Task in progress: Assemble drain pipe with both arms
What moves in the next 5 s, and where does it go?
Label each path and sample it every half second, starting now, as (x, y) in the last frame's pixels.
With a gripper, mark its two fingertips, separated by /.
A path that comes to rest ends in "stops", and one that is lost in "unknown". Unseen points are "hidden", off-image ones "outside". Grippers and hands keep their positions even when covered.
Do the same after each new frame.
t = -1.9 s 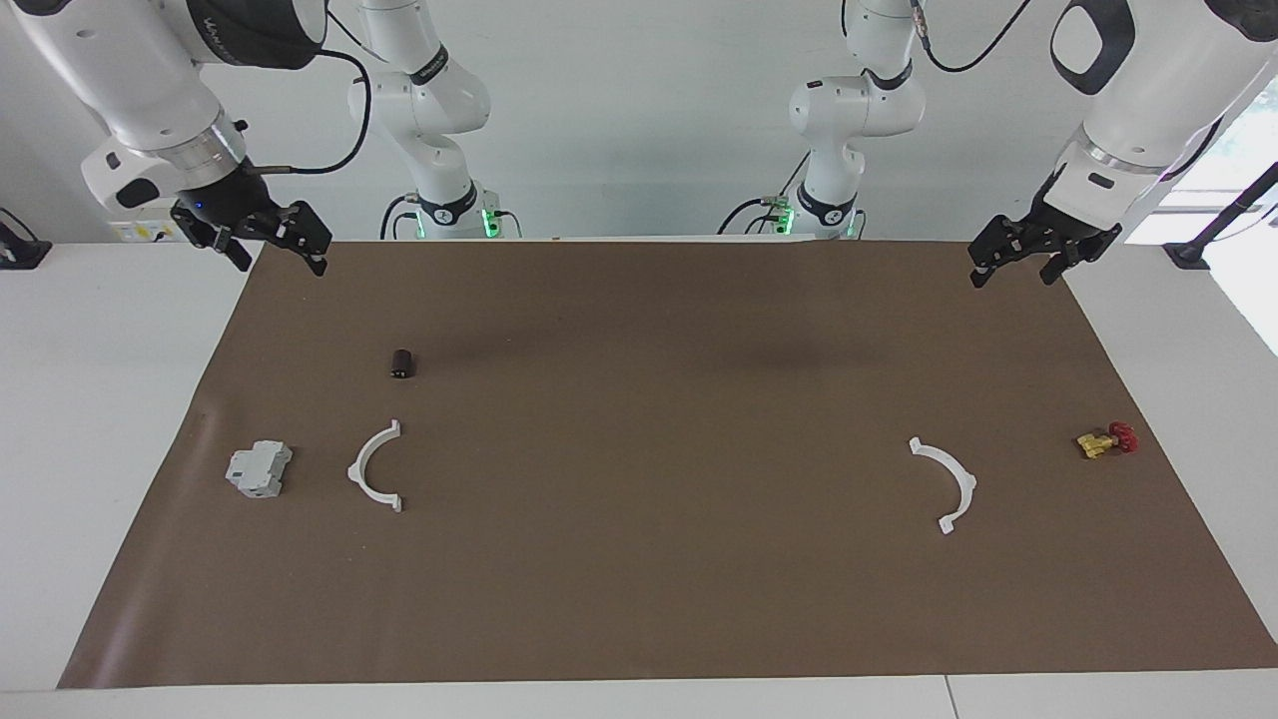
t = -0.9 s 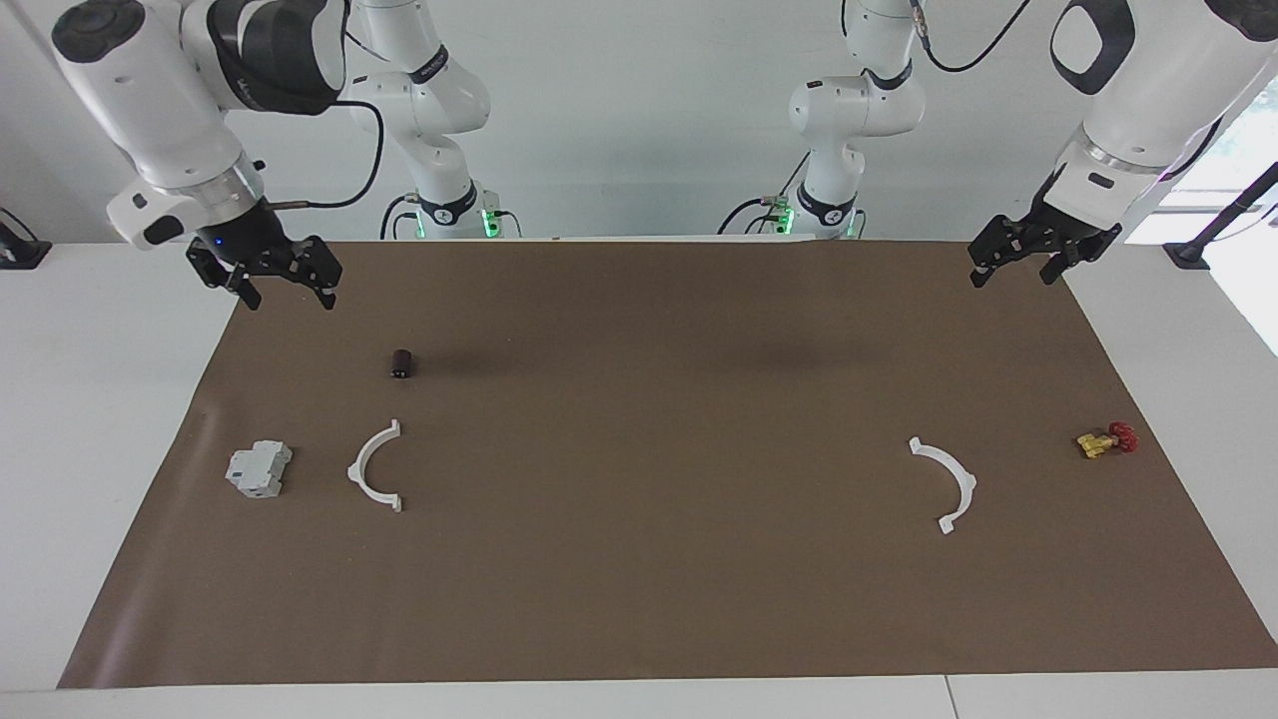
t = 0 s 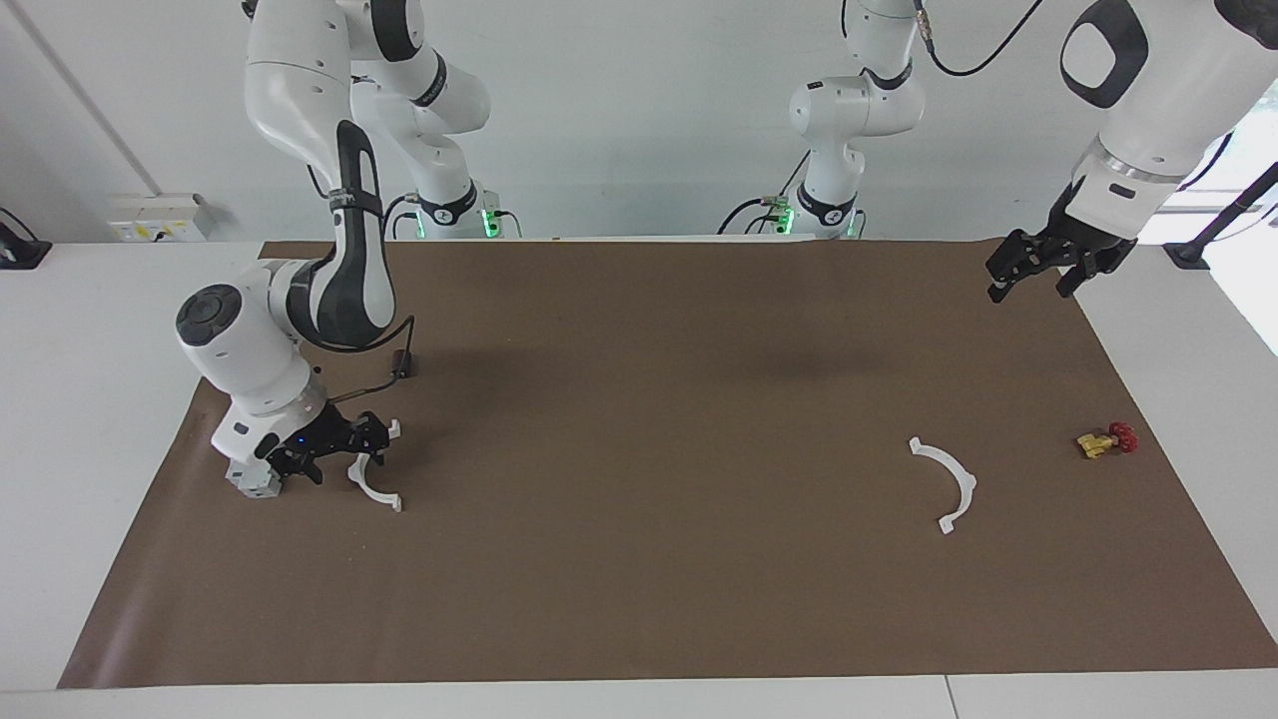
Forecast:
white half-ring pipe clamp: (371, 465) (371, 465) (374, 464) (381, 461) (531, 440) (626, 444) stops
white half-ring pipe clamp: (949, 483) (949, 483) (949, 483) (949, 483) (949, 483) (949, 483) (949, 483) (959, 479) (945, 461) (875, 455) (791, 456)
robot's left gripper: (998, 297)/(1062, 291) (966, 363)/(1026, 358) (952, 440)/(1010, 436) (959, 478)/(1016, 476) (954, 488)/(1010, 489) (950, 488)/(999, 488) (962, 488)/(974, 488) (980, 483)/(992, 483) (974, 462)/(988, 462) (869, 459)/(883, 458) (780, 459)/(793, 457)
robot's right gripper: (319, 479)/(377, 462) (337, 478)/(381, 464) (347, 477)/(375, 468) (357, 474)/(370, 470) (514, 437)/(527, 437) (615, 451)/(627, 451) (613, 453)/(625, 452) (609, 454)/(621, 453) (570, 446)/(626, 440) (379, 351)/(445, 360) (302, 292)/(368, 300)

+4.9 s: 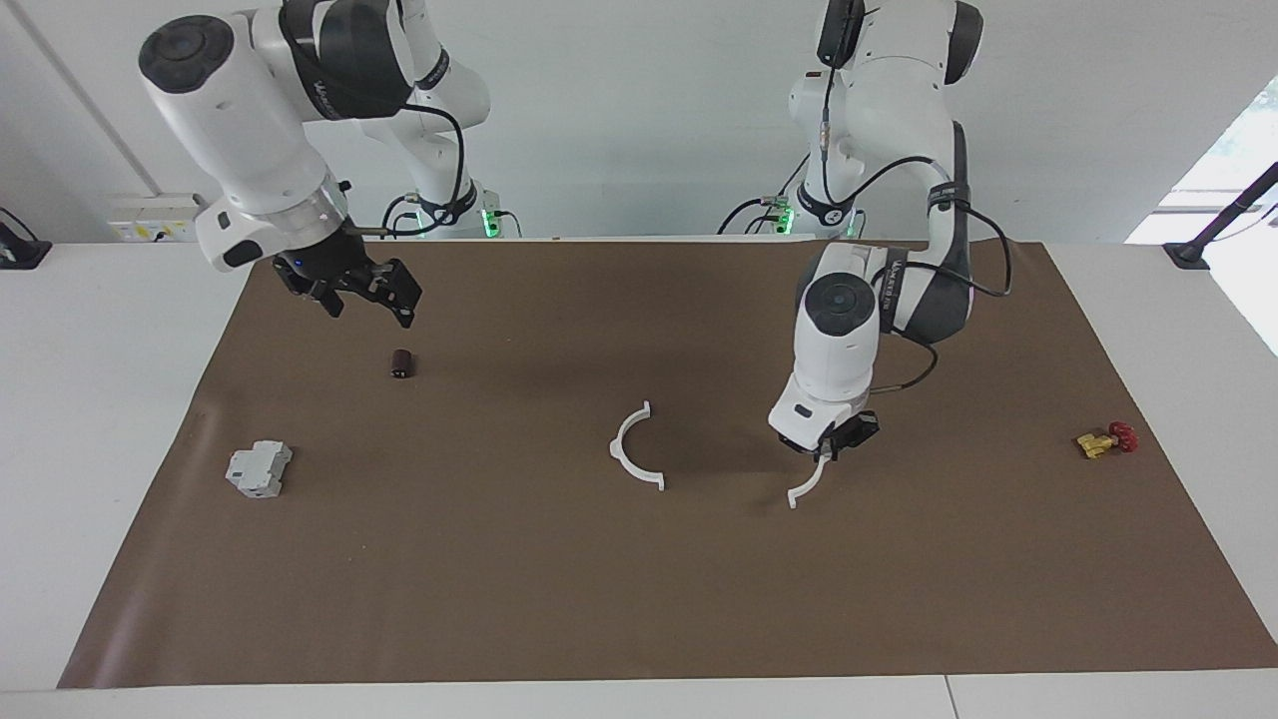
white half-ring pipe clamp: (803, 455) (731, 457) (697, 454) (682, 449) stops
robot's left gripper: (790, 460)/(804, 458) (735, 459)/(747, 457) (714, 459)/(726, 458) (698, 453)/(710, 452) (693, 448)/(705, 448) (691, 447)/(703, 447) stops
robot's right gripper: (309, 295)/(374, 304) (292, 276)/(359, 281) (293, 278)/(361, 284) (287, 279)/(356, 285) (265, 275)/(336, 278) (245, 274)/(316, 277) stops

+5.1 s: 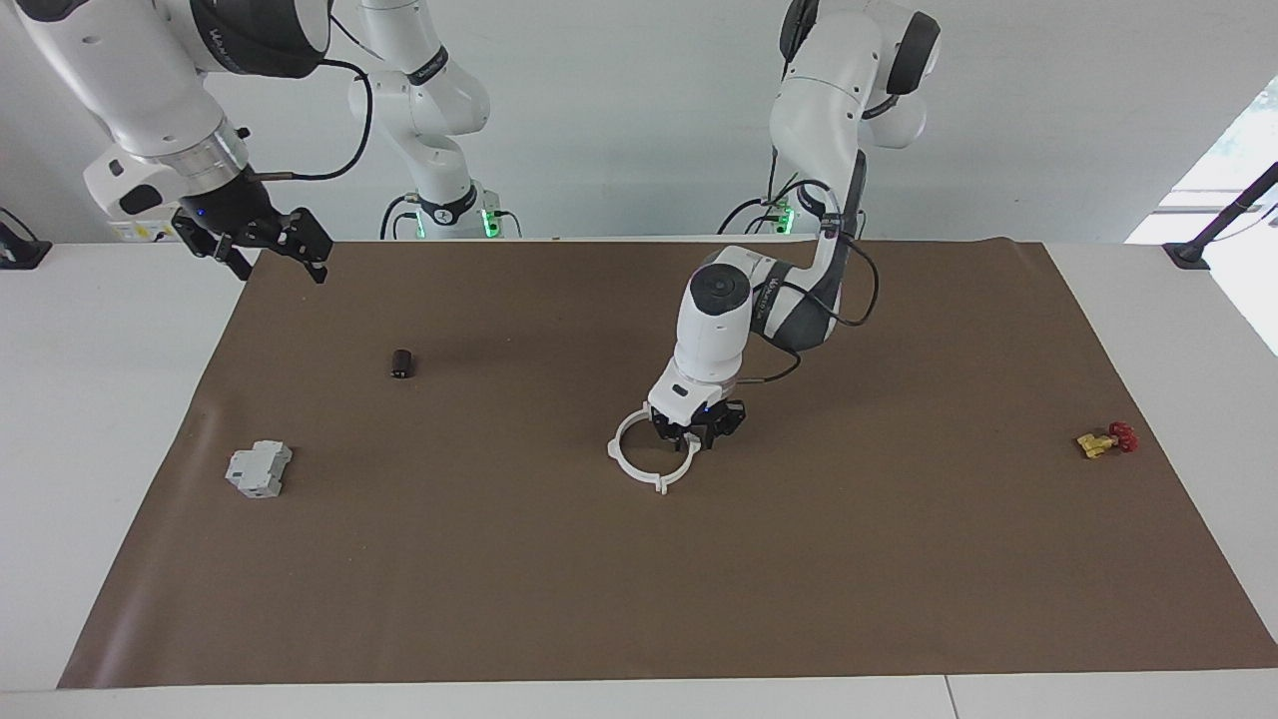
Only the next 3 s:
robot's left gripper: (679, 448)/(705, 447) (697, 433)/(752, 427) (832, 398)/(887, 384) (962, 337)/(1020, 325) (1021, 290)/(1080, 279) (1012, 288)/(1072, 278) (1010, 287)/(1071, 279)

